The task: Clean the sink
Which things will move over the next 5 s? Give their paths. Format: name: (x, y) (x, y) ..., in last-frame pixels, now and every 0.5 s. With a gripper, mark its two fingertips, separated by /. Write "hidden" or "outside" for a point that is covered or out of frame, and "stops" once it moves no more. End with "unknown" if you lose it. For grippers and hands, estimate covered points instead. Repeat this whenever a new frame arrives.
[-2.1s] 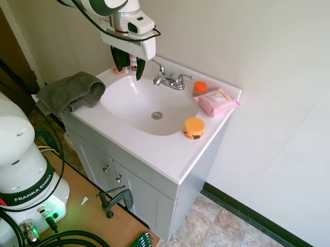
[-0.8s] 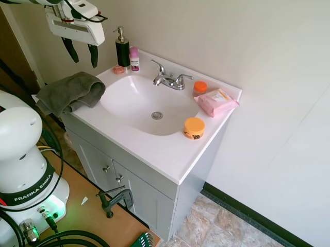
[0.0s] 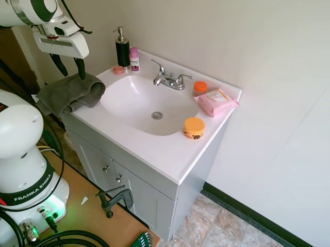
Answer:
dark gray towel: (71, 94) (71, 94) (73, 94) (79, 94) (82, 95) (87, 94) (94, 94) (103, 98) (113, 104) (129, 114) (146, 122)
gripper: (83, 76)/(67, 73) (87, 90)/(72, 87) (91, 90)/(76, 88) (95, 91)/(83, 89) (94, 91)/(86, 90) (95, 87)/(94, 87) (103, 86)/(103, 85) (112, 96)/(112, 95) (120, 108)/(120, 107) (135, 117)/(135, 117) (152, 123)/(151, 123)

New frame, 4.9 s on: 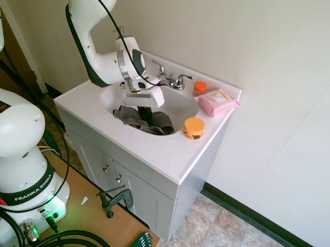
dark gray towel: (144, 121) (154, 124) (159, 122) (147, 117) (135, 109) (132, 106) (127, 102) (119, 95) (110, 90) (101, 91) (92, 93)
gripper: (148, 122)/(148, 122) (162, 125)/(161, 125) (166, 123)/(165, 123) (151, 116)/(150, 116) (140, 109)/(139, 108) (137, 107)/(136, 107) (133, 105)/(133, 104) (128, 100)/(127, 100) (114, 89)/(114, 88) (96, 85)/(96, 84) (87, 83)/(87, 83)

